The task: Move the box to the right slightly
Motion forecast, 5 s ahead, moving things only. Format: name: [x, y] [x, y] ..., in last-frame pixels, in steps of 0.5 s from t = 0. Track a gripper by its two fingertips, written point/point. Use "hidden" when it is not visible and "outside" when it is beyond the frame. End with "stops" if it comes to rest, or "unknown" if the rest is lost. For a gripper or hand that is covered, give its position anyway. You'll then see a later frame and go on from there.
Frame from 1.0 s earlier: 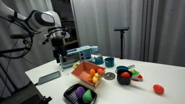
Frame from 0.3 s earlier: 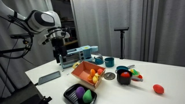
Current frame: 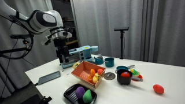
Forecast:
red checkered box: [88, 74] [88, 74] [88, 74] [88, 74] [88, 74] [88, 74] [89, 74] [93, 74] [98, 76] [104, 80] [109, 83]
gripper: [67, 62]/[62, 63] [77, 66]/[73, 64] [85, 66]/[81, 65] [86, 66]/[82, 64] [91, 67]/[86, 65] [102, 70]/[96, 68] [104, 74]/[98, 71] [107, 77]/[103, 76] [112, 80]/[110, 80] [117, 79]/[115, 78] [125, 83]/[123, 82]

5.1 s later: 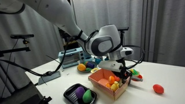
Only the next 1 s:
red checkered box: [110, 83] [108, 84] [103, 86]
gripper: [125, 83]/[123, 82] [123, 85]/[121, 84] [121, 84]/[118, 84]

